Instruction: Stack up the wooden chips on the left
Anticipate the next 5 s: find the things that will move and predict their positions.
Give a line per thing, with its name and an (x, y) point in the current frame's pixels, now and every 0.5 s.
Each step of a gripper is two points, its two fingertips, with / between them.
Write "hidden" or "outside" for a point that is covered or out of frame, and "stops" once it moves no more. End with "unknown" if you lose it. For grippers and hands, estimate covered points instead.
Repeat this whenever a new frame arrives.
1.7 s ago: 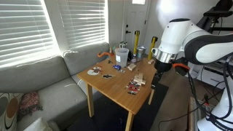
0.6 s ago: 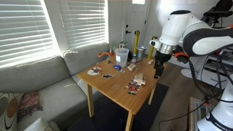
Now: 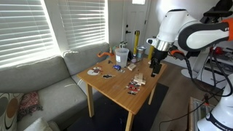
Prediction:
gripper: (151, 68)/(152, 76) (151, 68)/(152, 76) (149, 69)/(150, 76) (146, 71)/(147, 77) (144, 71)/(145, 77) (142, 72)/(143, 79) (141, 73)/(142, 79) (140, 74)/(141, 80) (140, 74)/(140, 80) (139, 72)/(141, 78) (140, 72)/(146, 78)

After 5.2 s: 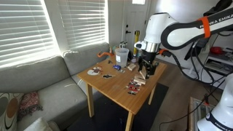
light wooden block: (143, 74) (143, 75) (143, 75) (142, 76) (141, 77) stops
gripper: (140, 72)/(146, 78) (140, 72)/(147, 78) (139, 73)/(147, 79) (137, 73)/(147, 79) (136, 76)/(146, 81) (135, 76)/(146, 81) stops

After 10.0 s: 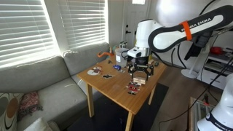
light wooden block: (139, 79) (139, 79) (139, 79) (139, 79) (139, 79) (139, 79) (139, 79) (139, 79) (139, 78) (140, 76) (141, 74)
gripper: (133, 78)/(146, 80) (133, 78)/(146, 80) (133, 78)/(146, 80) (133, 78)/(146, 80) (133, 79)/(146, 80) (133, 79)/(146, 81) (133, 80)/(146, 81) (133, 80)/(146, 82) (133, 81)/(145, 82) (134, 77)/(145, 79) (136, 74)/(147, 76)

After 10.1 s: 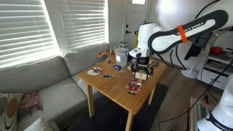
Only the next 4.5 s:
gripper: (136, 77)/(146, 79) (136, 76)/(146, 80) (139, 77)/(147, 81) (142, 77)/(147, 82) (144, 77)/(146, 83) (146, 76)/(146, 81) (145, 75)/(145, 81) (143, 75)/(143, 81) (141, 74)/(141, 80) (141, 75)/(140, 81)

